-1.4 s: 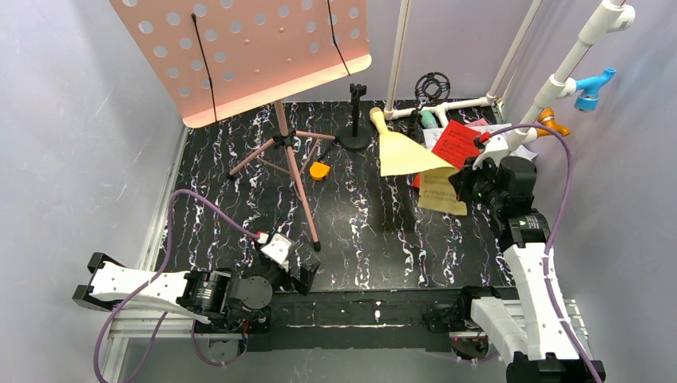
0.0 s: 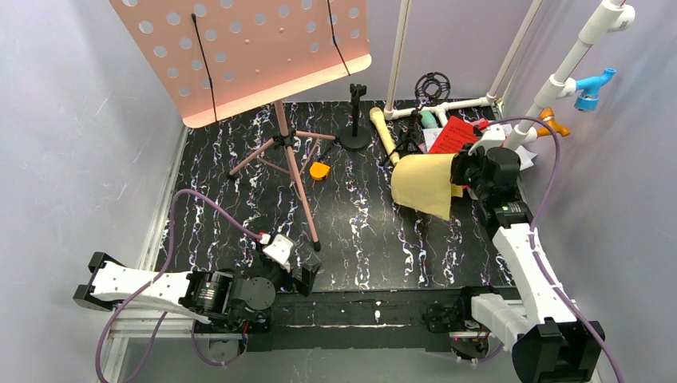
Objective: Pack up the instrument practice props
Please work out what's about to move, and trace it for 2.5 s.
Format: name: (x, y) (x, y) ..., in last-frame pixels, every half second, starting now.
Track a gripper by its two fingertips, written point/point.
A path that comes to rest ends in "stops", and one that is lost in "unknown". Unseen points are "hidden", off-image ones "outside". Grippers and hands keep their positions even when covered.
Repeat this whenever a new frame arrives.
yellow sheet of music: (425, 183) (423, 169) (425, 158) (430, 154) (433, 156) (436, 158)
red sheet of music: (452, 151) (450, 161) stops
robot's right gripper: (452, 160)/(452, 160) (455, 156)/(455, 156) (465, 135)/(465, 135) (466, 141)/(466, 141) (474, 136)/(474, 136) (471, 135)/(479, 112)

